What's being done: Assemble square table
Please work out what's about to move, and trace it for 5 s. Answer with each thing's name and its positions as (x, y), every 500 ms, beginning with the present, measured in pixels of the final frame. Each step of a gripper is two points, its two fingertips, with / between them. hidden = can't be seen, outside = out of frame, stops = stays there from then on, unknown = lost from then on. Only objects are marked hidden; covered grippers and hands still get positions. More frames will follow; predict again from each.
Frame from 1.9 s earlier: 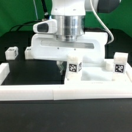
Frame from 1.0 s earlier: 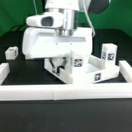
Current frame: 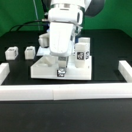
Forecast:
white square tabletop: (63, 66) (67, 68) (73, 68) (70, 69) (72, 73) (73, 75) (85, 75) (88, 75) (92, 75) (88, 74) (88, 74)
white tagged table leg: (82, 55) (91, 53) (101, 51) (97, 50) (94, 52) (90, 53) (99, 54) (102, 54) (106, 53) (103, 53) (103, 53)
white tagged table leg: (84, 49) (78, 48) (73, 47) (63, 49) (57, 52) (53, 54) (62, 54) (65, 54) (70, 54) (66, 54) (66, 54)
gripper: (63, 73)/(63, 73) (79, 75)/(77, 74) (97, 72)/(94, 72) (95, 71)/(92, 71) (104, 71)/(101, 71) (101, 72)/(99, 71) (113, 71)/(111, 71) (116, 72)/(114, 72) (120, 73)/(118, 72) (119, 73)/(110, 71) (119, 75)/(97, 69)

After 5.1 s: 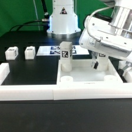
gripper: (119, 75)/(97, 69) (118, 75)/(97, 69) (114, 44)/(91, 34) (64, 31)/(45, 20) (56, 32)/(42, 22) (43, 35)/(38, 26) (22, 43)/(30, 35) (20, 42)/(35, 37) (15, 45)/(34, 44) (18, 45)/(36, 45) (17, 45)/(36, 44)

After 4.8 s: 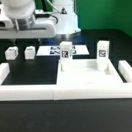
white tagged table leg: (30, 53) (30, 53) (30, 53) (30, 53) (32, 51) (30, 42) (29, 33) (37, 29) (46, 26) (64, 32) (84, 40)
gripper: (18, 43)/(36, 42) (18, 45)/(36, 45) (20, 51)/(38, 49) (25, 51)/(36, 50) (27, 51)/(35, 50) (24, 38)/(32, 36) (22, 31)/(31, 30) (31, 16)/(42, 15) (35, 20)/(46, 19) (69, 27)/(81, 26) (72, 32)/(84, 31)

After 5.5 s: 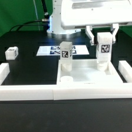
white tagged table leg: (105, 49) (110, 58) (112, 60) (112, 62) (111, 64) (111, 65) (111, 65) (111, 65) (111, 65) (111, 65) (112, 64)
gripper: (98, 45)/(109, 44) (102, 53)/(114, 52) (105, 54)/(116, 54) (105, 59)/(116, 59) (104, 60)/(116, 59) (98, 61)/(122, 59) (97, 55)/(122, 53) (95, 50)/(123, 47) (103, 66)/(129, 65) (101, 61)/(127, 59) (106, 61)/(121, 60)

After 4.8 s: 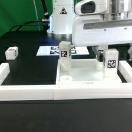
white square tabletop: (87, 74) (90, 74) (94, 75) (98, 75) stops
white tagged table leg: (111, 65) (114, 64) (118, 65) (121, 65) (123, 66) (123, 66) (123, 66) (123, 66) (123, 67) stops
white tagged table leg: (102, 53) (102, 52) (107, 53) (112, 53) stops
white tagged table leg: (65, 54) (66, 54) (70, 54) (75, 54) stops
gripper: (103, 61)/(124, 60) (109, 61)/(120, 61) (116, 60)/(125, 63) (123, 62)/(128, 65) (116, 60)/outside (111, 63)/outside (118, 63)/(131, 62) (118, 62)/(126, 65) (115, 61)/(126, 66) (108, 64)/outside (113, 63)/outside

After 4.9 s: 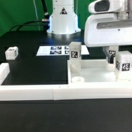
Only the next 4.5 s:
gripper: (114, 63)/outside (119, 63)/outside (120, 62)/(128, 65) (121, 62)/(127, 66) (111, 64)/outside (113, 65)/outside (118, 65)/(130, 65) (123, 64)/(128, 68) (117, 65)/(131, 70) (109, 68)/outside

